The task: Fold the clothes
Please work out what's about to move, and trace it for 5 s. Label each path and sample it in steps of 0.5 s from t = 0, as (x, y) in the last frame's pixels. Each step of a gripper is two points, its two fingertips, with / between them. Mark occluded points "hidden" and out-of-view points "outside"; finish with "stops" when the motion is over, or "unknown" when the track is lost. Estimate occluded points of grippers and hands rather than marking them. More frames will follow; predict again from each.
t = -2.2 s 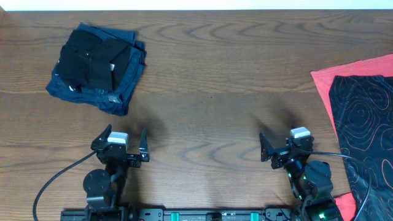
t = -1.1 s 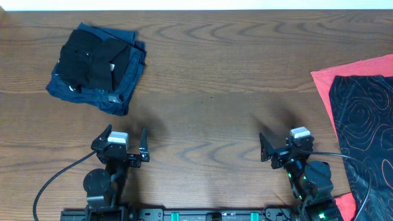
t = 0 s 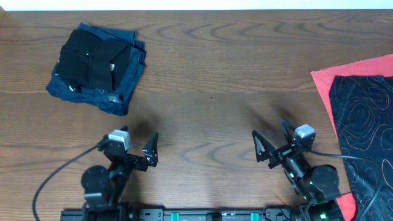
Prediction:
dark contour-patterned jersey: (367, 146) (367, 146) (367, 146) (367, 146) (367, 146) (365, 143) (348, 131) (328, 131) (323, 134) stops
robot's left gripper: (127, 127)/(157, 134) (127, 105)/(156, 105) (130, 77)/(158, 77) (132, 79)/(160, 78) (134, 83)/(161, 79) (135, 84)/(161, 82) (146, 86)/(173, 88) (162, 90)/(189, 93) (207, 96)/(227, 100) (215, 99)/(232, 95) (232, 107)/(237, 106)
robot's right gripper: (254, 131)/(279, 121) (270, 95)/(303, 93) (308, 59)/(338, 69) (327, 77)/(343, 87) (337, 90)/(338, 90) (335, 76)/(335, 76) (278, 65)/(278, 65) (230, 76)/(245, 73) (291, 66)/(305, 71) (293, 73)/(305, 79) (294, 75)/(304, 80)

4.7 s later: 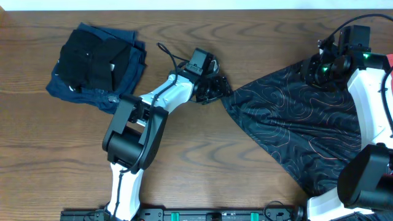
dark contour-patterned jersey: (323, 134) (323, 134) (309, 131) (308, 133) (306, 134) (306, 134) (297, 113) (271, 97) (250, 112) (235, 138) (233, 137)
robot's left gripper: (221, 98)/(234, 94) (228, 114)/(229, 114) (193, 127)/(194, 127) (193, 127)/(193, 127) (193, 127)/(193, 127) (193, 127)/(193, 127) (174, 99)/(174, 99) (136, 68)/(137, 68) (46, 102)/(48, 102) outside outside
robot's right gripper: (293, 75)/(304, 80) (295, 74)/(306, 79) (306, 61)/(317, 65) (288, 60)/(300, 60) (281, 60)/(293, 59) (294, 62)/(294, 62) (364, 23)/(364, 23) outside outside outside outside

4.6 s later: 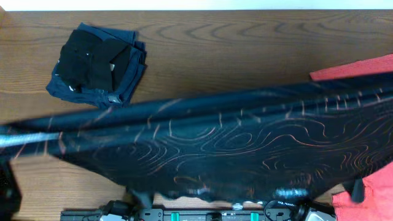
dark contour-patterned jersey: (232, 144) (233, 135) (235, 127) (236, 119) stops
red shirt: (364, 129) (364, 129) (364, 129) (364, 129) (364, 130) (368, 137) (375, 155) stops
robot's left gripper: outside outside (155, 7)/(177, 11) (124, 16)/(160, 22) (138, 52)/(172, 57) (140, 54)/(173, 59) (140, 57)/(173, 61) (140, 56)/(173, 61) (139, 60)/(172, 64) stops
robot's right gripper: outside outside (321, 8)/(343, 14) (361, 48)/(362, 48) (324, 91)/(324, 91) (357, 101)/(357, 101) outside (378, 88)/(380, 93) (319, 82)/(330, 89) (299, 77)/(310, 82) (301, 78)/(301, 78)

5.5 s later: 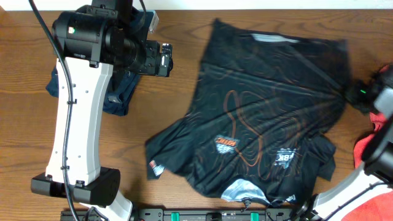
dark contour-patterned jersey: (259, 119) (265, 117) (269, 115) (268, 114) (264, 113) (259, 110) (253, 107) (254, 106) (257, 106) (256, 108) (254, 111)
robot's left gripper: (139, 60)/(172, 64) (170, 89)/(198, 95) (181, 116)/(205, 125) (186, 123)/(188, 124) (137, 81)/(140, 81) (147, 87)/(162, 86) (184, 112)/(202, 116) (188, 133)/(206, 138) (194, 129)/(196, 130) (161, 132)/(161, 132) (142, 131)/(152, 131)
robot's right gripper: (353, 98)/(353, 99) (382, 72)/(389, 83) (342, 63)/(350, 71) (337, 64)/(346, 73) (331, 65)/(344, 74) (323, 86)/(335, 93) (334, 96)/(334, 96) (363, 108)/(365, 111) (372, 60)/(375, 63) (316, 50)/(320, 51) (289, 68)/(290, 68)

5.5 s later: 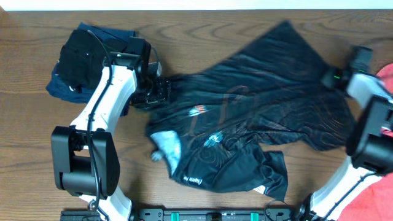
dark contour-patterned jersey: (253, 115) (263, 114) (264, 110) (247, 101) (246, 101) (246, 100) (246, 100) (247, 99) (246, 100) (242, 101) (238, 103)
robot's left gripper: (154, 103)/(173, 101) (187, 92)/(192, 92) (190, 82)/(191, 82) (162, 42)/(164, 42) (155, 55)/(165, 55) (164, 81)/(177, 82) (194, 96)/(207, 99) (179, 132)/(192, 136) (184, 155)/(191, 156) (167, 163)/(168, 163) (140, 141)/(142, 141)
robot's right gripper: (334, 85)/(334, 85) (371, 66)/(377, 72) (348, 73)/(354, 77) (316, 78)/(323, 82) (321, 71)/(332, 75) (312, 70)/(317, 72) (324, 66)/(324, 67) (346, 53)/(353, 58) (356, 37)/(364, 42) (341, 40)/(349, 45) (321, 61)/(331, 65)

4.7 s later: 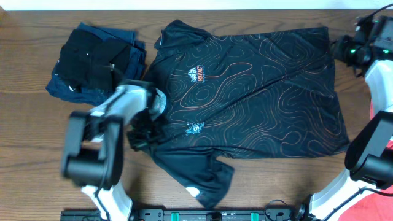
dark contour-patterned jersey: (240, 102) (236, 103) (236, 103) (236, 103) (236, 103) (236, 103) (240, 105) (246, 107) stops
robot's left gripper: (152, 156)/(153, 156) (140, 129)/(147, 126) (139, 122)/(158, 118) (140, 112)/(164, 107) (140, 95)/(166, 93) (140, 96)/(166, 95) (140, 96)/(166, 96) (140, 110)/(166, 109) (152, 154)/(174, 149) (153, 155)/(166, 151) (151, 166)/(151, 166)
robot's right gripper: (330, 45)/(339, 49) (324, 67)/(332, 70) (325, 69)/(325, 69) (323, 52)/(328, 57) (353, 94)/(359, 100) (331, 137)/(342, 146) (344, 165)/(344, 165) (351, 139)/(359, 152) (352, 113)/(363, 126) (347, 110)/(358, 122) (348, 111)/(358, 123)

